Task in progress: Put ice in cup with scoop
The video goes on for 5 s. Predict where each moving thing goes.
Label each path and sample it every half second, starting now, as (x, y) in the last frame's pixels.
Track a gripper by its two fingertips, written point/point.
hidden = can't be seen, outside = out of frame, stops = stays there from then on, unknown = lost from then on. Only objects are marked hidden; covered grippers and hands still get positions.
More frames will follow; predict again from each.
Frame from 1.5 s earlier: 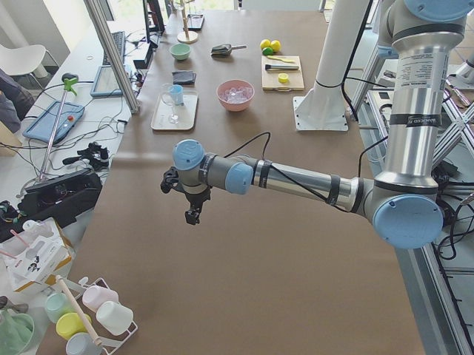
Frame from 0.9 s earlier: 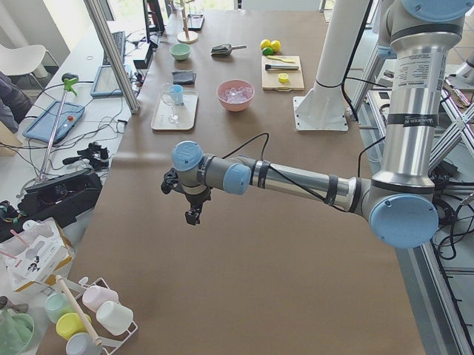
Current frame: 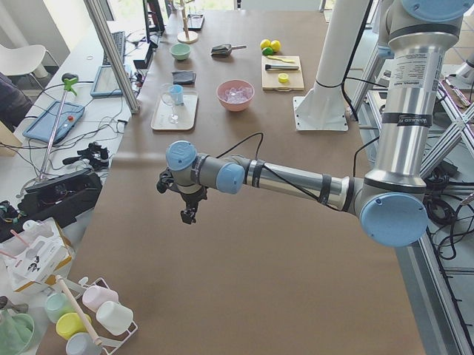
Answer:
robot's left gripper: (193, 221)/(204, 200) (189, 195)/(202, 176) (201, 155)/(215, 140) (215, 132)/(233, 123) (223, 127)/(241, 125) (221, 124)/(239, 126) (223, 121)/(240, 120) (222, 114)/(238, 113) stops
robot's right gripper: (240, 14)/(239, 8) (240, 13)/(242, 8) (238, 20)/(240, 14) (236, 35)/(239, 29) (236, 49)/(239, 43) (238, 56)/(240, 49) (240, 58)/(241, 54) (242, 56)/(242, 54) (245, 52)/(245, 51) (245, 51)/(244, 50) (245, 46)/(243, 45)

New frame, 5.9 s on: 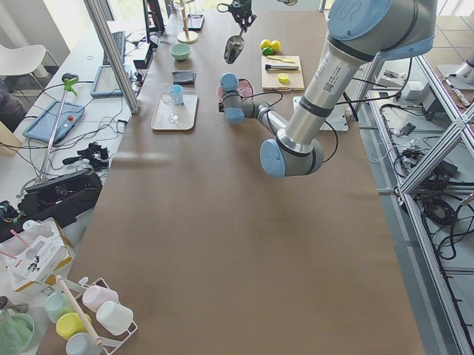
metal scoop: (235, 47) (237, 54) (238, 60) (239, 65) (239, 69) (239, 74) (237, 78) (236, 81) (235, 84) (234, 88) (234, 89)
robot's right gripper: (246, 36)/(243, 35) (246, 35)/(242, 34) (243, 40)/(240, 40) (242, 46)/(238, 46) (242, 51)/(239, 51) (241, 55)/(237, 55) (239, 61)/(235, 61) (240, 65)/(236, 64) (240, 70)/(236, 70) (240, 75)/(237, 74) (242, 78)/(239, 77)

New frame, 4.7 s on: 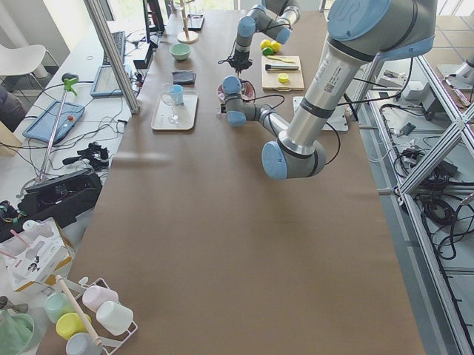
metal scoop: (234, 89) (234, 89) (234, 89) (233, 88) (230, 88) (228, 87) (225, 80) (221, 74) (215, 69) (202, 68) (190, 68)
clear ice cubes: (234, 94) (233, 93) (233, 93) (231, 92) (228, 91) (225, 90) (222, 83) (218, 76) (212, 70) (199, 70) (187, 70)
robot's right gripper: (240, 76)/(237, 75) (243, 79)/(240, 78) (243, 79)/(240, 79) (242, 81)/(239, 80) (242, 82)/(239, 82) (241, 80)/(237, 79) (240, 78)/(237, 77) (241, 73)/(238, 73) (232, 64)/(230, 63) (218, 57)/(216, 56) (208, 62)/(206, 61)

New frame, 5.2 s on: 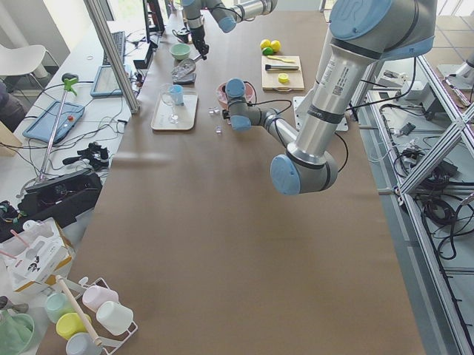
metal scoop: (185, 67) (183, 68) (182, 68) (182, 68) (184, 67) (190, 60) (199, 47) (211, 37) (222, 33) (225, 35) (226, 38)
clear ice cubes: (182, 70) (180, 72) (179, 73) hidden hidden (173, 95) stops
robot's left gripper: (229, 119)/(245, 115) (229, 126)/(242, 115) (206, 143)/(216, 129) (182, 164)/(191, 148) (179, 203)/(189, 184) (193, 238)/(202, 215) (198, 245)/(206, 221) (200, 251)/(207, 226) (200, 257)/(207, 231) stops
robot's right gripper: (207, 63)/(205, 61) (202, 61)/(200, 59) (202, 58)/(200, 57) (203, 57)/(200, 56) (203, 56)/(201, 54) (210, 52)/(208, 50) (221, 41)/(219, 40) (231, 38)/(231, 36) (242, 38)/(242, 36) (244, 41)/(244, 39) (244, 42)/(244, 40)

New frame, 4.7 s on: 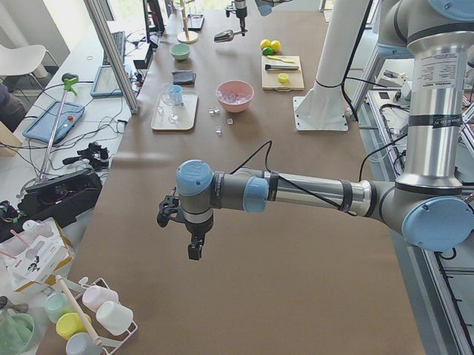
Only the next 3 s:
robot's right gripper: (244, 41)/(244, 39) (244, 42)/(244, 40) (243, 40)/(243, 34) (242, 26)/(242, 21) (244, 17)/(244, 11) stops

